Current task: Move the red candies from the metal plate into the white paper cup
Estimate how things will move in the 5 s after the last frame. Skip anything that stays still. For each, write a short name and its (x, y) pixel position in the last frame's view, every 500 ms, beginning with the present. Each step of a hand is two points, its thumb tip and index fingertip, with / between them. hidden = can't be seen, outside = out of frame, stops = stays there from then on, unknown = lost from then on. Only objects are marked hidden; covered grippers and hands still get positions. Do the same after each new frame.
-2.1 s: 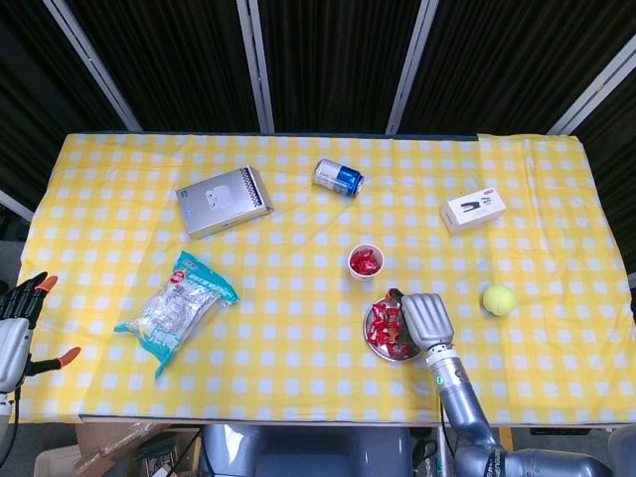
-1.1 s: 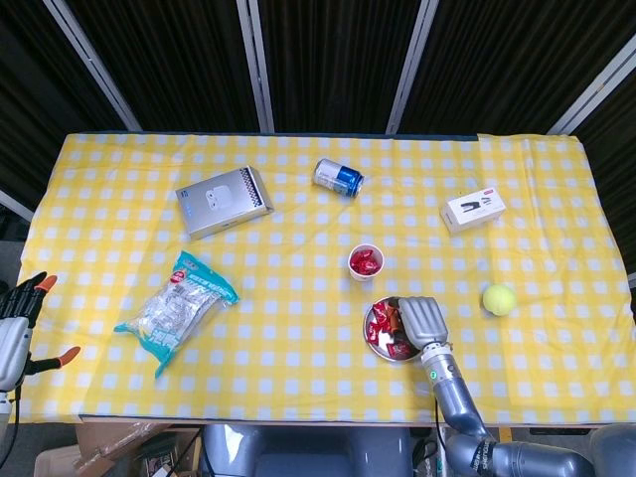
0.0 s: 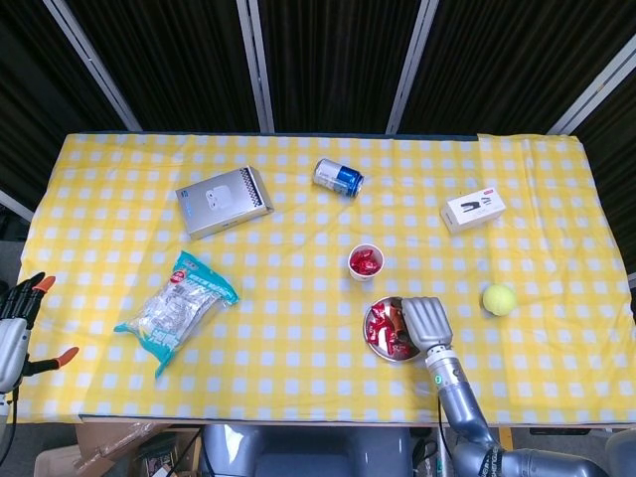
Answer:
red wrapped candy: (394, 312) (396, 300) (373, 270) (359, 262) (359, 262) (361, 262) stops
red wrapped candy: (392, 334) (396, 336) (396, 336) (396, 336) (396, 336) (396, 336) (396, 336) (395, 336) (393, 333) (390, 326) (386, 311)
right robot hand: (393, 310)/(391, 306) (391, 294)/(391, 291) (368, 266)/(368, 262) (356, 254)/(356, 249) (356, 261)/(354, 246) (358, 278)/(352, 246) (384, 321)/(378, 293) (392, 336)/(389, 312) (393, 336)/(390, 317) (389, 329)/(386, 316) (386, 314)/(384, 302)

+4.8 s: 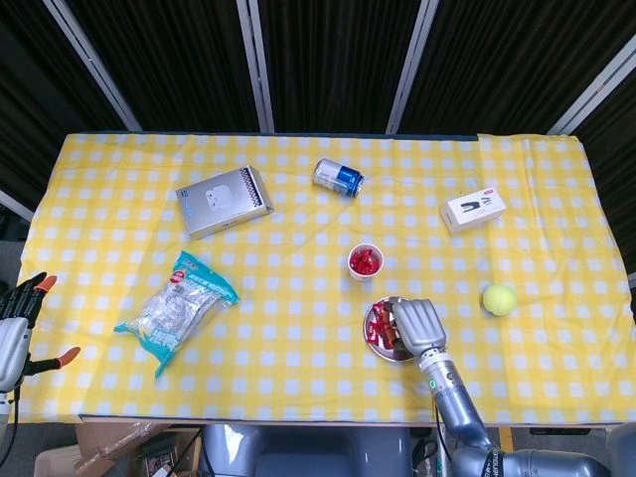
red wrapped candy: (388, 322) (385, 295) (377, 271) (372, 256) stops
right robot hand: (387, 325)/(385, 314) (385, 298)/(384, 284) (375, 273)/(374, 259) (371, 261)/(368, 240) (374, 267)/(370, 244) (380, 309)/(376, 277) (384, 341)/(379, 309) (389, 345)/(386, 315) (392, 347)/(388, 320) (394, 345)/(391, 326) (394, 343)/(394, 333)

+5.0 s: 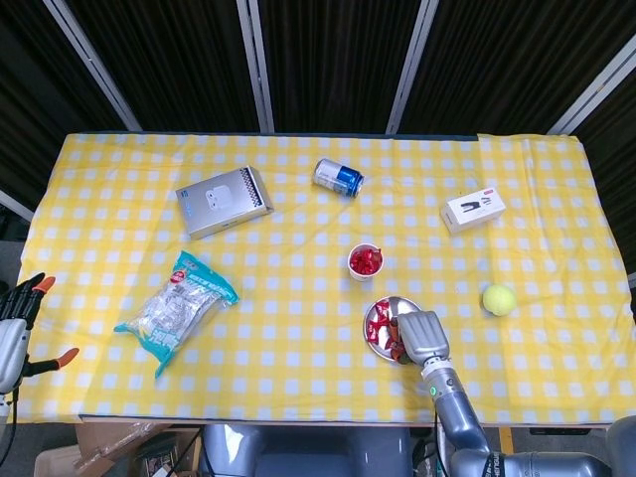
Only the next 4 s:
red wrapped candy: (396, 348) (394, 335) (384, 295) (376, 266) (371, 265) (370, 262) stops
right robot hand: (394, 343)/(394, 333) (392, 330)/(392, 320) (383, 298)/(384, 282) (373, 270)/(377, 253) (368, 269)/(372, 251) (368, 264)/(368, 248) (371, 267)/(367, 246) (371, 272)/(367, 236) (375, 274)/(370, 235)

